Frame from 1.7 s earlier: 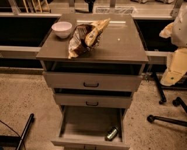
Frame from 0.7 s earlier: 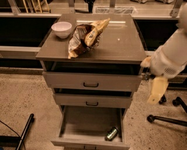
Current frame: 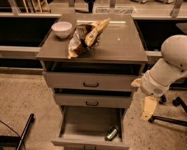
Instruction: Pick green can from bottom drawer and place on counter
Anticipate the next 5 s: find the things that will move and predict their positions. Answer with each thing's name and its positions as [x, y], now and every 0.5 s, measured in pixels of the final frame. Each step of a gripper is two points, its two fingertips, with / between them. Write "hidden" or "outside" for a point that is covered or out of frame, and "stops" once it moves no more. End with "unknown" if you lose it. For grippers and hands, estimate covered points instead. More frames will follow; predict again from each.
robot gripper: [131, 85]/[144, 120] [124, 96]/[137, 127] [119, 104]/[132, 133] [116, 109]/[129, 136] [112, 112]/[127, 137] [109, 116]/[127, 140] [105, 119]/[123, 141] [101, 120]/[120, 141] [102, 121]/[120, 142] [102, 122]/[119, 142] [101, 120]/[118, 141]

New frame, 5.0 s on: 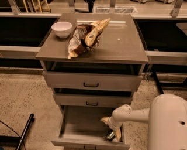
green can: [112, 134] [112, 134] [112, 134] [112, 134] [111, 133] [110, 133] [110, 133] [112, 133] [120, 135] [123, 135] [111, 130]
robot gripper: [101, 120]/[118, 141] [101, 122]/[117, 141] [101, 125]/[116, 139] [102, 127]/[116, 140] [103, 128]/[116, 139] [105, 129]/[115, 138] [105, 129]/[114, 138] [107, 129]/[116, 138] [114, 131]/[124, 140] [118, 131]/[128, 140] [105, 127]/[118, 135]

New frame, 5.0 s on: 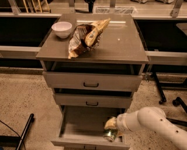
green can: [111, 130] [109, 122] [108, 118] [109, 109] [114, 91] [117, 75] [121, 64] [129, 50] [130, 42] [127, 38] [122, 38]
robot gripper: [105, 127]/[118, 135] [102, 118]/[116, 126] [100, 115]/[115, 122] [102, 106]/[117, 113] [105, 89]/[121, 94] [108, 75]/[125, 78] [112, 64]/[129, 69] [121, 49]/[136, 56] [122, 40]/[136, 48] [120, 35]/[132, 44] [115, 34]/[127, 44]

